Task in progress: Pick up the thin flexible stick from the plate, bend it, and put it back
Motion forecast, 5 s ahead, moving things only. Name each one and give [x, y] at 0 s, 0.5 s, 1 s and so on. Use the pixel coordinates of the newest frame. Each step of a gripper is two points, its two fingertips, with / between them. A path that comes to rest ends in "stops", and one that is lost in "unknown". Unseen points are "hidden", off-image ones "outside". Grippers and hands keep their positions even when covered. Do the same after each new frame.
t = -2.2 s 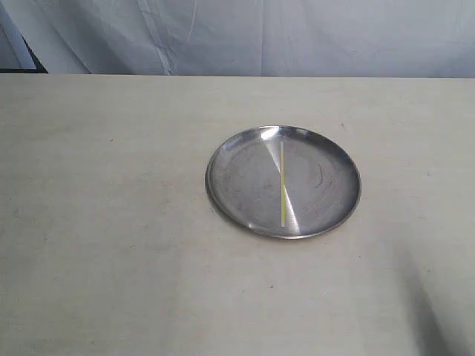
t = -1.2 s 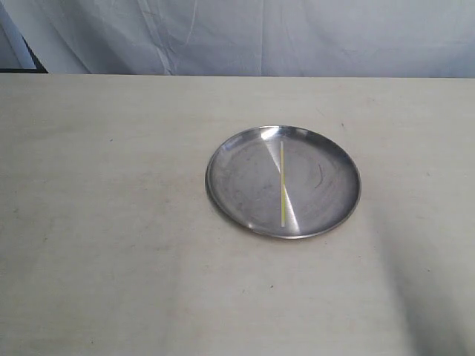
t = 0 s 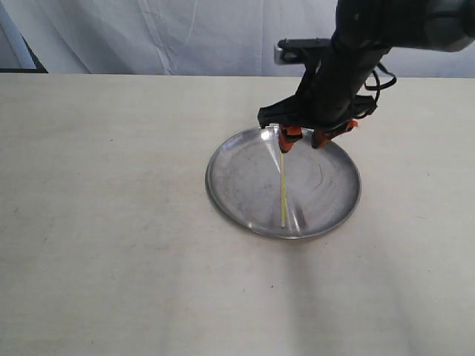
thin yellow flexible stick: [283, 184] [283, 184] [283, 184] [283, 184] [283, 184] [282, 184] [277, 178] [267, 148] [242, 99] [265, 118] [249, 132]
right gripper: [284, 151]/[315, 146] [269, 195]/[300, 190] [270, 203]/[300, 198] [272, 205]/[301, 201] [269, 210]/[299, 206] [273, 215]/[298, 213] [287, 209]/[293, 209] [276, 184]/[282, 184] [260, 161]/[268, 160] [286, 190]/[294, 188] [272, 194]/[279, 193]

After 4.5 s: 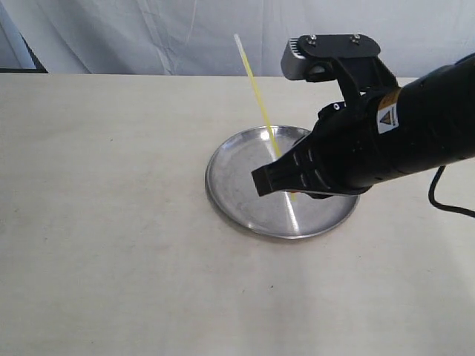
thin yellow flexible stick: [265, 118] [249, 132] [233, 145] [232, 145] [231, 145] [226, 150] [202, 151] [176, 147] [158, 142] [159, 146] [161, 147]
right gripper: [286, 190]/[294, 188] [272, 194]/[279, 193] [257, 199]/[263, 197] [255, 198]/[262, 196] [254, 198]/[261, 196] [250, 204]/[257, 201] [226, 212]/[233, 209] [202, 216]/[210, 212] [187, 217]/[194, 212] [173, 215]/[189, 205] [170, 209]/[188, 197]
left gripper: outside outside outside outside outside [152, 49]/[148, 82] [157, 56]/[150, 87] [166, 71]/[160, 96] [177, 89]/[172, 105] [175, 93]/[171, 104] [176, 93]/[173, 101]

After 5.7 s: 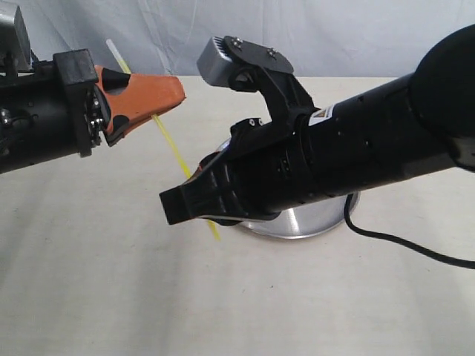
thin yellow flexible stick: [167, 138] [166, 123] [171, 110] [174, 97] [177, 91] [180, 98] [180, 113] [180, 120] [181, 125] [182, 130] [181, 132]
right gripper: [187, 190]/[196, 185] [193, 182]/[202, 177] [198, 165]/[207, 160] [198, 142]/[207, 137] [199, 123]/[207, 119] [200, 116]/[209, 113] [200, 117]/[208, 114] [198, 123]/[207, 120] [197, 128]/[205, 125] [196, 135]/[204, 131] [195, 137]/[203, 133]
left gripper: [183, 88]/[180, 96] [176, 77]/[174, 85] [176, 67]/[174, 75] [179, 63]/[177, 70] [185, 66]/[183, 73] [193, 76]/[191, 83] [199, 94]/[197, 101] [200, 104]/[198, 111] [199, 111]/[197, 118] [200, 119]/[198, 126] [198, 119]/[197, 127]

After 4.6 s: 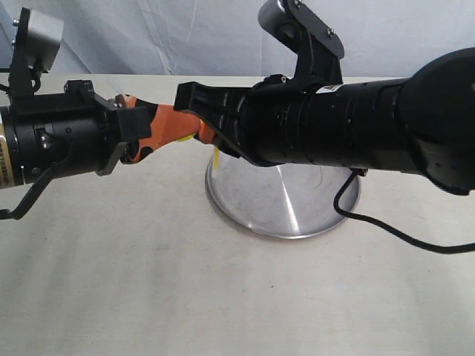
thin yellow flexible stick: [182, 131] [181, 132] [181, 132] [180, 131] [179, 131] [177, 128] [175, 126] [177, 122] [266, 37] [280, 56] [283, 98]
right gripper: [196, 136]/[204, 133] [194, 137]/[203, 133] [194, 136]/[202, 133] [191, 139]/[200, 136] [189, 141]/[197, 139] [186, 139]/[194, 139] [184, 136]/[191, 139] [189, 130]/[197, 131] [232, 62]/[237, 68] [260, 93]/[267, 95] [288, 132]/[295, 131]
left gripper: [200, 120]/[198, 128] [198, 119]/[197, 127] [198, 119]/[197, 127] [197, 120]/[196, 128] [195, 121]/[194, 129] [194, 117]/[193, 125] [193, 114]/[191, 122] [196, 108]/[194, 116] [184, 131]/[183, 139] [134, 123]/[132, 130] [107, 129]/[105, 135]

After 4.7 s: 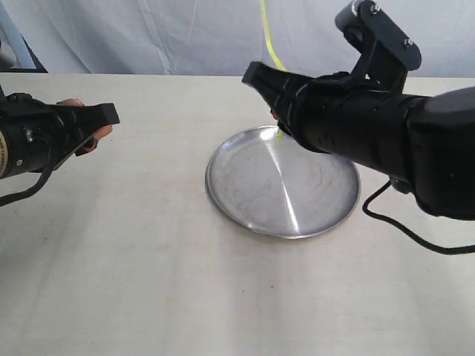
thin yellow flexible stick: [278, 62] [287, 122] [302, 174] [306, 186] stops
right gripper: [272, 113]/[280, 111] [298, 145]/[305, 144] [300, 166]/[325, 166] [324, 114]/[363, 114] [354, 113]/[386, 112] [383, 130]/[405, 126] outside outside outside outside outside
left gripper: [111, 125]/[108, 131] [105, 131]/[103, 138] [102, 133]/[99, 140] [78, 120]/[76, 127] [49, 113]/[47, 121] [19, 110]/[18, 118] [19, 108]/[18, 116] [19, 108]/[18, 116] [19, 108]/[18, 116] [19, 111]/[19, 119] [24, 132]/[23, 141]

